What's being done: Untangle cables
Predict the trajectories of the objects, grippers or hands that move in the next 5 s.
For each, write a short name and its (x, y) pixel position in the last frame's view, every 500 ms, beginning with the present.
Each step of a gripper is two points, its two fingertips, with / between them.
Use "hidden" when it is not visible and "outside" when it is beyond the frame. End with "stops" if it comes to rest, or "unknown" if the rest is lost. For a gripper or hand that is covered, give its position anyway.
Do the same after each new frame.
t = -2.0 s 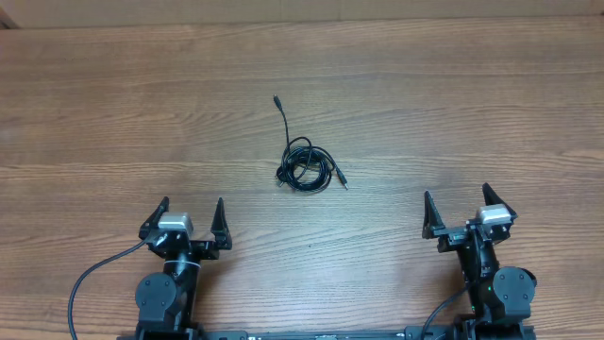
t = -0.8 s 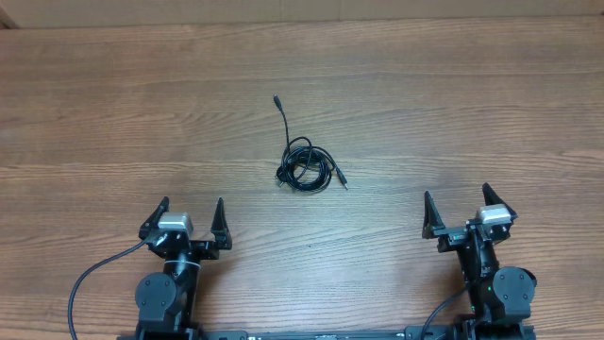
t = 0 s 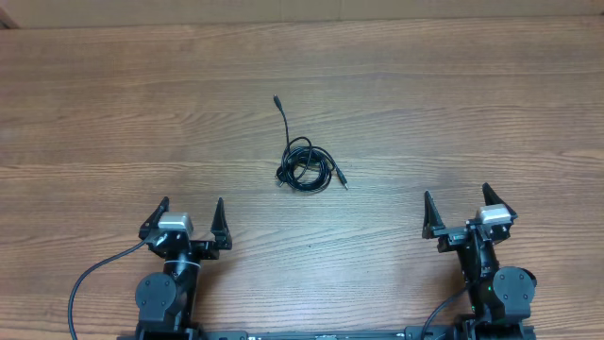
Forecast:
robot's left gripper: (169, 199)/(219, 200) (169, 199)/(219, 200) (169, 199)/(219, 200) (193, 193)/(233, 199) (171, 172)/(224, 193) (217, 148)/(261, 159) (248, 148)/(286, 147) (271, 143)/(316, 153) (285, 162)/(328, 161) (293, 165)/(334, 162) (293, 119)/(339, 119)

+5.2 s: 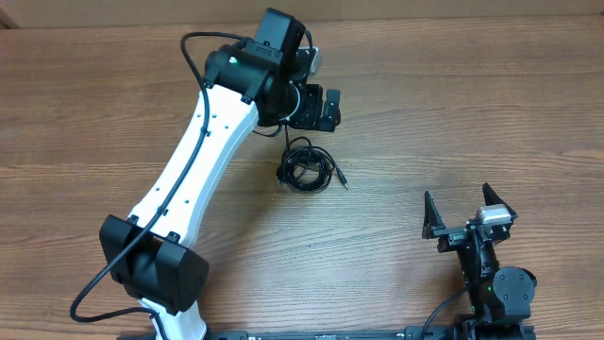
black cable with silver plugs: (304, 161) (304, 161) (304, 161) (304, 161) (304, 161) (302, 157) (297, 149) (293, 140) (293, 139) (295, 140) (278, 136)
black USB cable: (308, 171) (308, 171) (308, 171) (308, 171) (308, 171) (311, 167) (319, 159) (327, 150) stops
thin black USB cable: (306, 167) (306, 167) (306, 167) (306, 167) (306, 167) (306, 163) (307, 152) (308, 142) stops
robot's left gripper: (292, 118)/(339, 121) (302, 139)/(330, 143) (302, 154)/(318, 156) (303, 158)/(313, 159) (308, 162)/(311, 162) (311, 161)/(311, 161) (320, 115)/(320, 115) (282, 84)/(283, 84) (274, 88)/(274, 87) (299, 87)/(299, 87) (251, 80)/(251, 80)

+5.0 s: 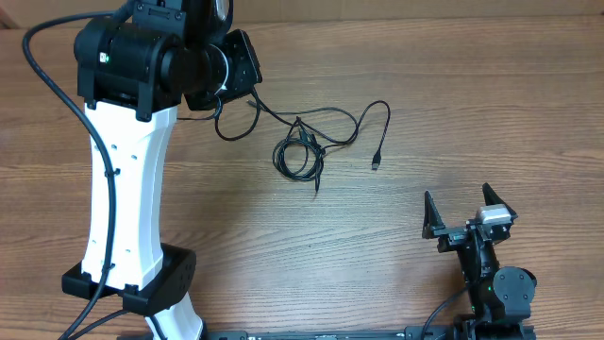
black cable with silver plugs: (278, 136) (282, 136) (280, 135) (280, 135) (282, 135) (286, 132) (287, 120) (268, 103) (233, 109) (208, 137) (249, 149)
black USB cable: (328, 148) (328, 148) (328, 148) (328, 148) (328, 148) (328, 148) (328, 148) (318, 148) (307, 152) stops
thin black USB cable: (308, 140) (308, 140) (308, 140) (308, 140) (308, 140) (308, 140) (307, 140) (301, 146) (293, 156) stops
robot's left gripper: (251, 80)/(251, 80) (273, 83)/(273, 83) (272, 82)/(272, 82) (287, 87)/(287, 87) (264, 83)/(264, 83) (292, 87)/(292, 87) (251, 52)/(251, 52) outside outside (132, 57)/(132, 57) (240, 97)/(240, 97)

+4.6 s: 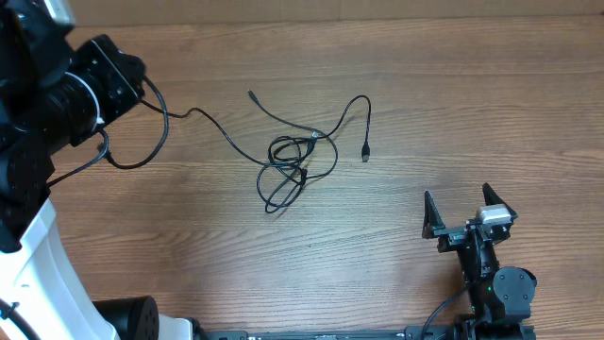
black cable with silver plugs: (208, 144) (259, 150) (289, 153) (316, 125) (322, 113) (314, 104) (305, 94) (316, 156) (313, 156) (311, 155) (316, 124)
black USB cable: (310, 155) (310, 155) (310, 155) (310, 155) (310, 155) (310, 155) (315, 164) (316, 170) stops
robot's left gripper: (143, 68)/(143, 68) (261, 108)/(261, 108) (315, 131)/(316, 131) (345, 25)/(345, 25) (348, 5)/(348, 4) outside (186, 12)/outside (204, 75)/(255, 78) (297, 95)/(331, 133) (329, 112)/(343, 134) (345, 81)/(345, 81)
robot's right gripper: (430, 192)/(483, 184) (411, 201)/(459, 181) (397, 251)/(428, 200) (343, 181)/(356, 138) (284, 120)/(325, 90) (306, 106)/(306, 106) (325, 114)/(325, 114) (336, 108)/(336, 108) (367, 73)/(367, 73) (350, 81)/(350, 81) (364, 78)/(357, 111)

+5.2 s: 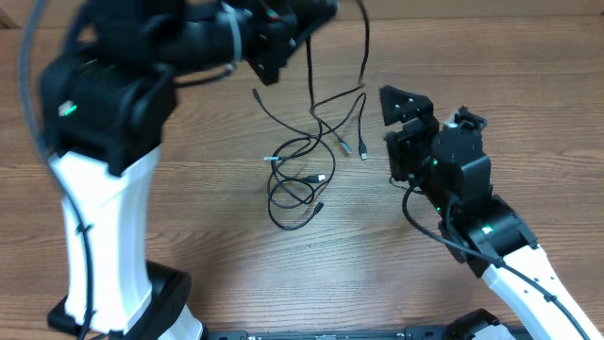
black cable with silver plugs: (319, 104) (278, 80) (237, 57) (211, 44) (189, 33) (104, 68) (98, 68) stops
black USB cable: (315, 170) (318, 185) (320, 200) stops
thin black USB cable: (297, 165) (299, 173) (302, 182) stops
robot's left gripper: (331, 4)/(332, 5) outside outside outside outside outside/(0, 2) (95, 96)/(132, 76) (112, 116)/(136, 110) (135, 84)/(135, 84) (128, 85)/(148, 57) (160, 98)/(165, 66)
robot's right gripper: (385, 95)/(391, 135) (357, 130)/(380, 161) (360, 151)/(389, 182) stops

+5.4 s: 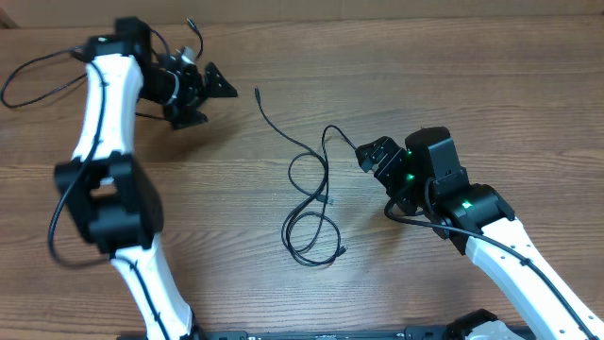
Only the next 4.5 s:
black USB cable: (321, 203) (321, 203) (321, 203) (318, 199) (307, 180) (326, 151) (324, 157) (324, 160) (315, 152) (257, 85)
robot's left gripper: (207, 117)/(236, 93) (194, 146)/(246, 140) (219, 178)/(265, 175) (217, 185)/(262, 180) (216, 187)/(262, 182) (267, 186)/(296, 188) (288, 174)/(300, 188) (293, 181)/(297, 185) (290, 172)/(290, 172) (251, 15)/(251, 15)
robot's right gripper: (360, 151)/(390, 182) (360, 151)/(390, 182) (332, 140)/(362, 161) (307, 153)/(344, 156) (320, 153)/(320, 153) (346, 53)/(346, 53) (347, 47)/(347, 47) (347, 46)/(347, 46) (369, 50)/(390, 83) (403, 107)/(447, 144)

